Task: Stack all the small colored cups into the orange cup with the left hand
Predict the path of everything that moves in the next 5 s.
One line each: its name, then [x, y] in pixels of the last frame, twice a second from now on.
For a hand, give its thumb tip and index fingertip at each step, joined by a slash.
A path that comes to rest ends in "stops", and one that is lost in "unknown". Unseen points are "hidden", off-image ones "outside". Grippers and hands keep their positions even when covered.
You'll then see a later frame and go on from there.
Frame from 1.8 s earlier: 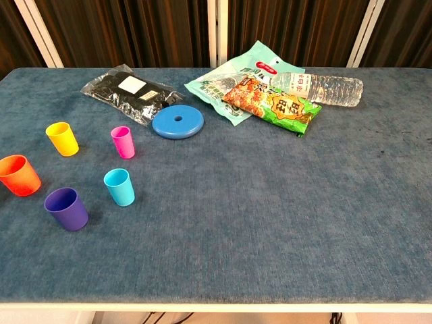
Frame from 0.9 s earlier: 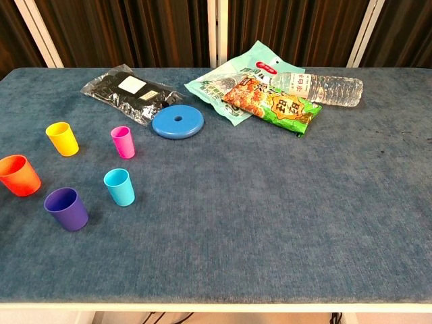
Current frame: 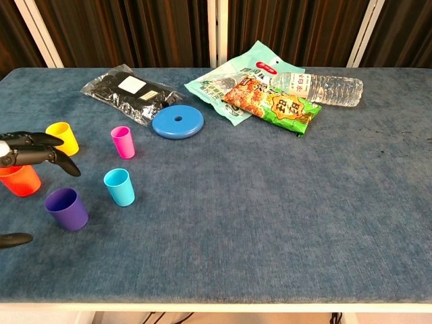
purple cup: [67, 209] [66, 210] [65, 198] [13, 155] [0, 161] [0, 153] [5, 151] [14, 163] [20, 170] stops
left robot hand: [31, 238]/[78, 175] [48, 228]/[81, 190] [55, 209]/[75, 181] outside outside [0, 162]/[4, 136] [0, 160]/[9, 136] [11, 141]/[23, 109] [30, 132]/[41, 101] [52, 138]/[54, 117] [56, 138]/[50, 123]

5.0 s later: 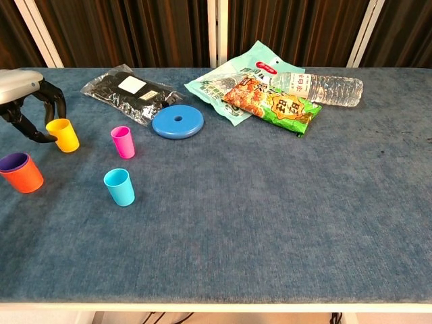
yellow cup: [63, 135] [26, 121] [3, 125] [0, 147] [11, 164] [13, 167] hidden hidden hidden hidden [13, 167]
light blue cup: [119, 187] [119, 187] [119, 187] [119, 187] [119, 187] [119, 187] [119, 187] [119, 187] [119, 187] [121, 180] [36, 123]
left robot hand: [56, 138]/[50, 123] [21, 126]/[19, 106] [0, 118]/[0, 97] outside [0, 153]/[13, 116] [44, 159]/[69, 113] [99, 199]/[134, 154] [105, 202]/[128, 172] [114, 198]/[127, 174] [118, 191]/[128, 168] [36, 133]/[38, 108]

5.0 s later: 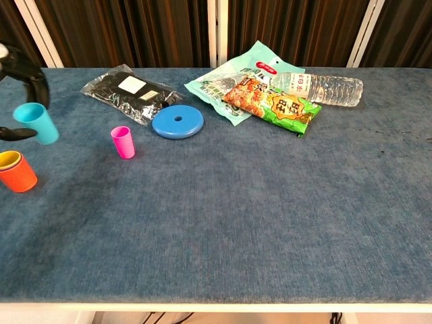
light blue cup: [36, 123] [0, 143] [7, 156] [13, 167] stops
pink cup: [123, 142] [123, 142] [123, 142] [123, 142] [123, 142] [123, 142] [123, 142] [123, 142] [119, 135] [45, 115] [0, 140]
left robot hand: [36, 133]/[38, 108] outside outside [14, 149]/[24, 115] [77, 137]/[86, 111] [105, 147]/[111, 123] [117, 147]/[119, 127] [121, 146]/[119, 128] [119, 140]/[112, 123] [45, 119]/[31, 102] outside

